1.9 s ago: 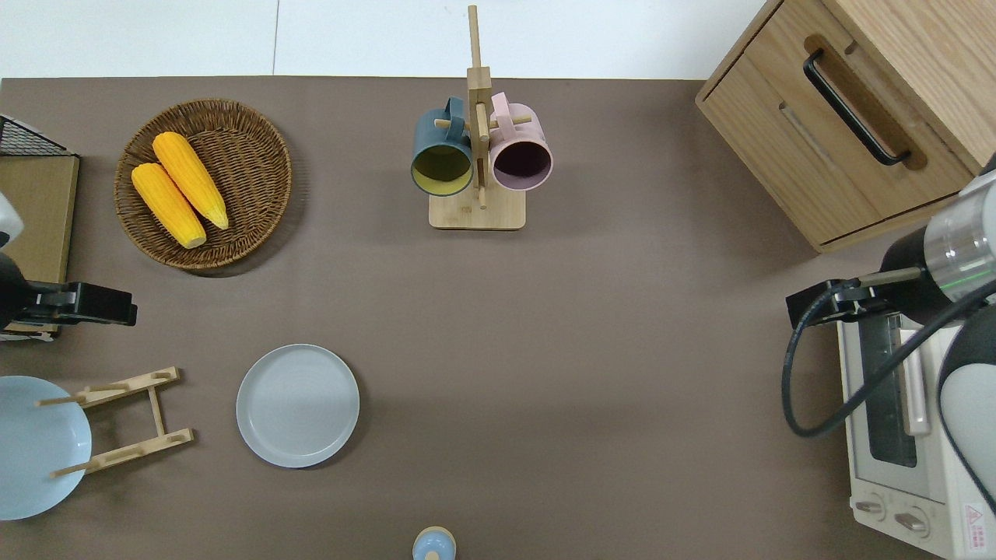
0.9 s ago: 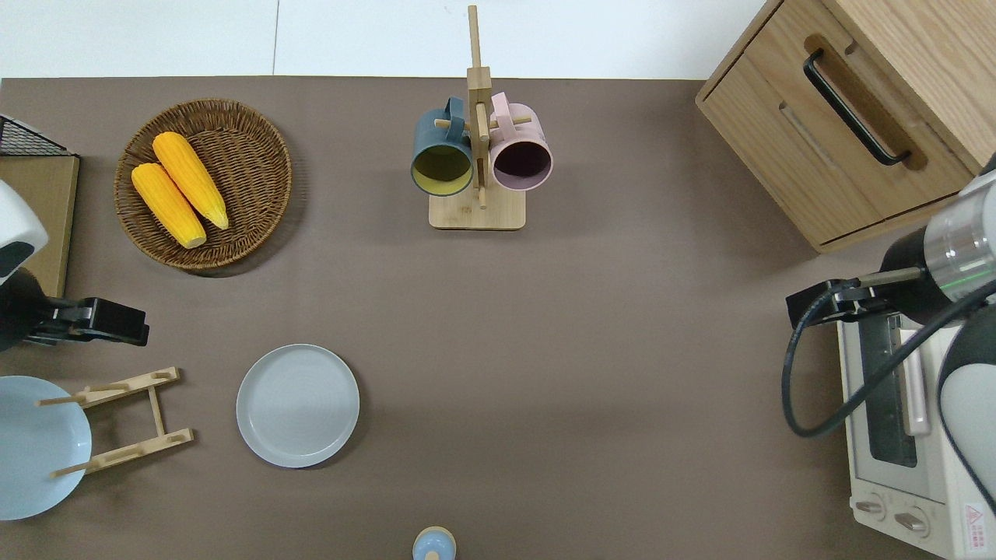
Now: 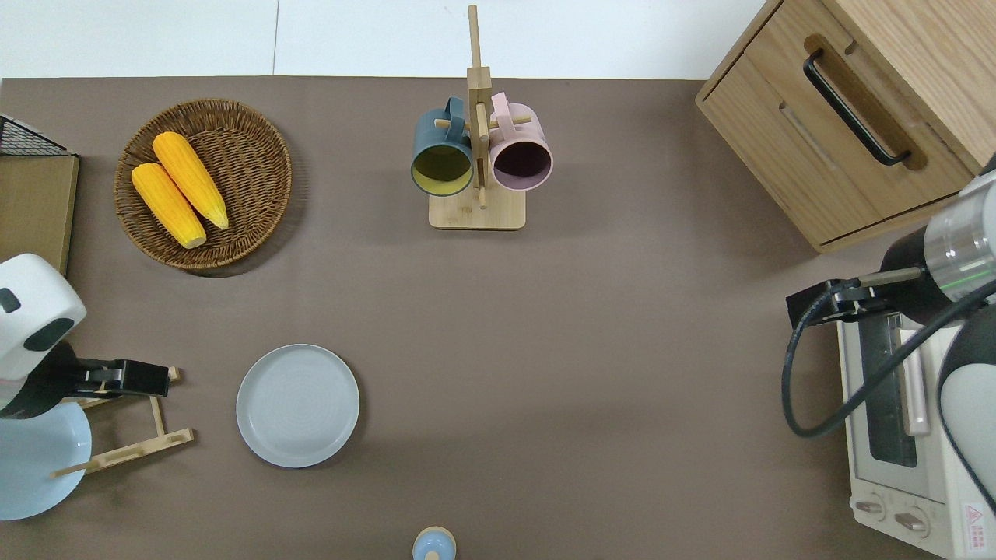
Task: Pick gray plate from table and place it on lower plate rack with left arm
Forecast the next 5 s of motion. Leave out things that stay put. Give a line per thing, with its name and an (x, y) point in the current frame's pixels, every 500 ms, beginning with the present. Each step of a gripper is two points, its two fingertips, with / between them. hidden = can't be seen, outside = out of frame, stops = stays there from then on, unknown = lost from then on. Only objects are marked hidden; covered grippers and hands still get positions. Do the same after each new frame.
gray plate: (297, 404) (297, 404) (297, 404) (297, 404) (297, 404) (299, 404) (300, 404) (298, 399) (289, 381) (260, 368) (240, 371)
robot's left gripper: (163, 388)/(82, 391) (198, 394)/(125, 397) (228, 395)/(164, 399) (252, 403)/(192, 405) (268, 406)/(212, 409) (269, 409)/(221, 411) (250, 410)/(246, 410) (248, 407)/(246, 407) (229, 384)/(227, 384) (190, 369)/(188, 370) (163, 373)/(160, 373)

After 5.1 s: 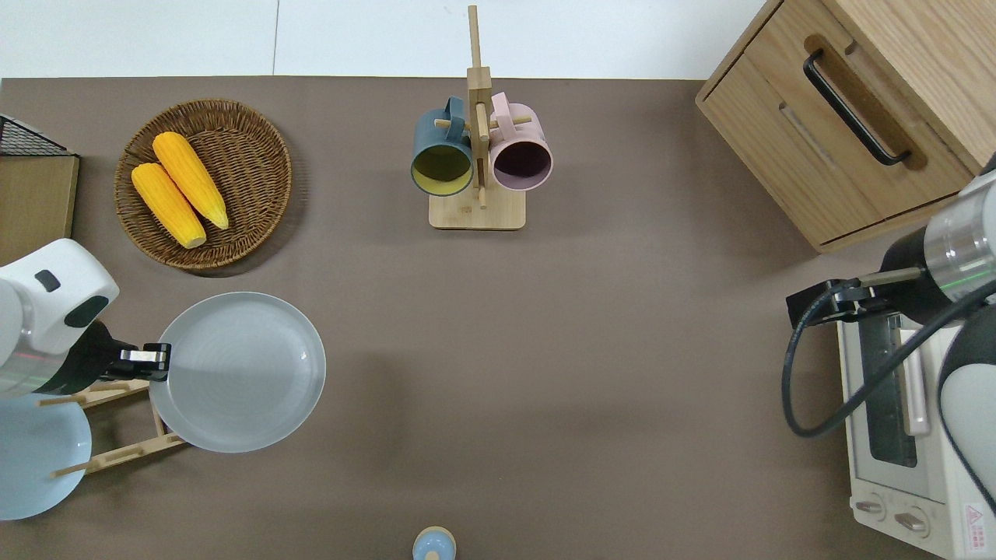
gray plate: (238, 372) (213, 385) (145, 402) (70, 419) (27, 427) (16, 434) (47, 437) (88, 424) (97, 422) stops
robot's left gripper: (163, 373)/(160, 373) (138, 383)/(135, 383) (58, 398)/(54, 398) outside outside outside outside (32, 418)/(28, 418) (26, 422)/(22, 422) (18, 427)/(14, 427) (30, 426)/(26, 426)

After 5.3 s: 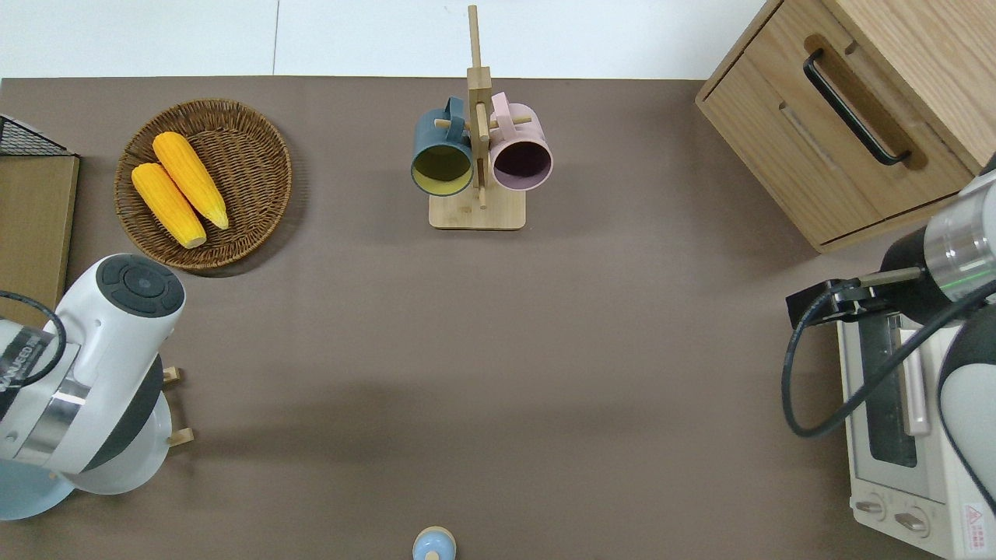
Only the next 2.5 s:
robot's left gripper: (36, 424)/(32, 424) (59, 423)/(15, 423) (96, 419)/(7, 422) (135, 384)/(44, 395) (161, 342)/(76, 363) (145, 317)/(56, 326)

